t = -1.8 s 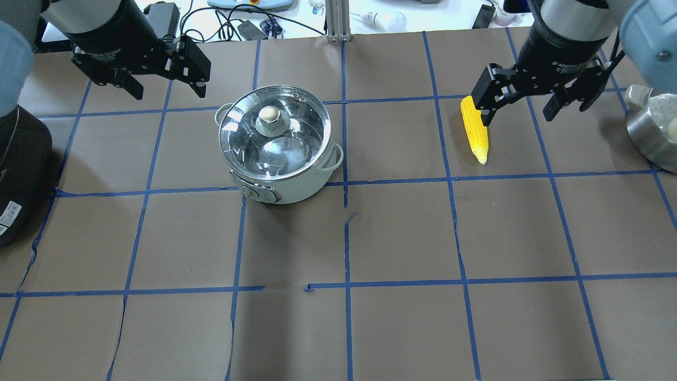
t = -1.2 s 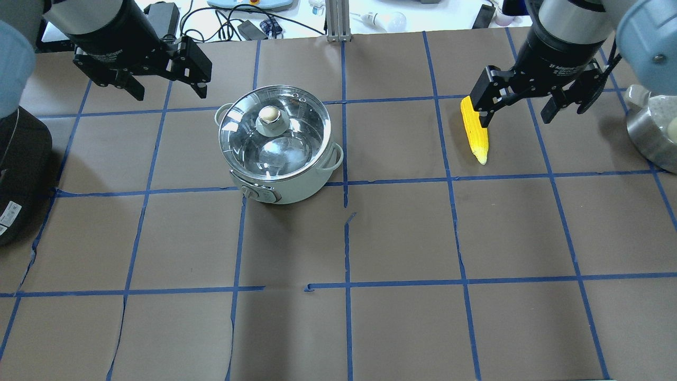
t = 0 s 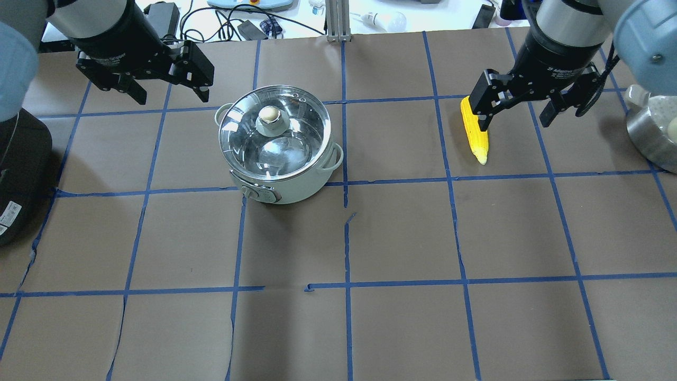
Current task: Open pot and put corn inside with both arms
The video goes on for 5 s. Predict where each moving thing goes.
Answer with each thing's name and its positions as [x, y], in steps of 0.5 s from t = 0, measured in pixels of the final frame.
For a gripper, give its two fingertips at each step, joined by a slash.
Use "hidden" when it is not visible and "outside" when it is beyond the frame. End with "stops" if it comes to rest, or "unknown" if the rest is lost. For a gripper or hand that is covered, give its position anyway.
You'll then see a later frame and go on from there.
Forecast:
glass pot lid: [274, 132] [274, 132] [274, 132] [274, 132] [274, 132] [274, 132] [271, 128] [267, 122] [222, 113] [168, 115] [157, 133]
yellow corn cob: [475, 129] [475, 129] [475, 129] [475, 129] [475, 129] [475, 129] [475, 129] [475, 129] [475, 129] [476, 126] [455, 98]
robot's left gripper: [148, 100]/[205, 97] [167, 95]/[219, 92] [221, 95]/[266, 92] [243, 108]/[284, 105] [254, 112]/[293, 109] [257, 115]/[294, 113] [265, 118]/[287, 117] [258, 108]/[280, 106] [208, 94]/[231, 90] [151, 98]/[174, 95] [139, 119]/[160, 117]
robot's right gripper: [484, 127]/[540, 123] [483, 126]/[539, 123] [483, 125]/[540, 121] [484, 127]/[539, 123] [491, 114]/[542, 111] [484, 106]/[528, 103] [472, 114]/[510, 111] [466, 130]/[502, 127] [464, 138]/[497, 135] [472, 137]/[487, 136] [457, 108]/[473, 108]

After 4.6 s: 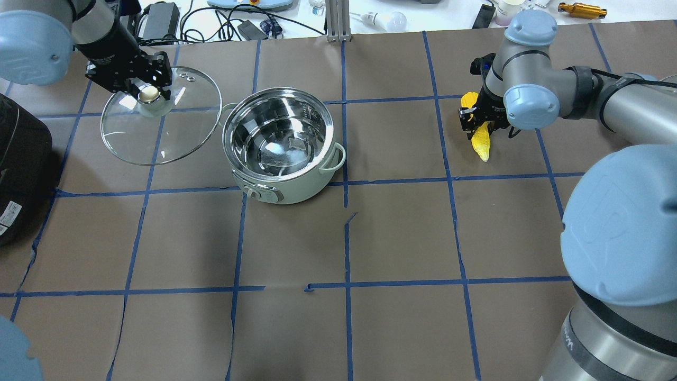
glass pot lid: [161, 115] [157, 135] [155, 144] [154, 151] [155, 159] [146, 170] stops
yellow corn cob: [476, 126] [452, 94] [389, 108] [322, 127] [278, 144] [278, 147] [282, 146] stops
robot's left gripper: [145, 100]/[168, 97] [141, 122]/[161, 120] [139, 135]/[158, 134] [139, 140]/[157, 139] [142, 148]/[160, 146] [134, 158]/[152, 156] [127, 162]/[157, 158] [128, 152]/[164, 147] [132, 134]/[172, 129] [155, 120]/[200, 115] [170, 120]/[222, 116]
robot's right gripper: [472, 135]/[487, 134] [450, 104]/[466, 104] [363, 92]/[377, 93] [297, 118]/[312, 120] [275, 148]/[289, 148] [277, 152]/[291, 152] [267, 145]/[303, 146] [277, 116]/[320, 120] [337, 95]/[384, 102] [415, 98]/[468, 101] [448, 95]/[502, 97]

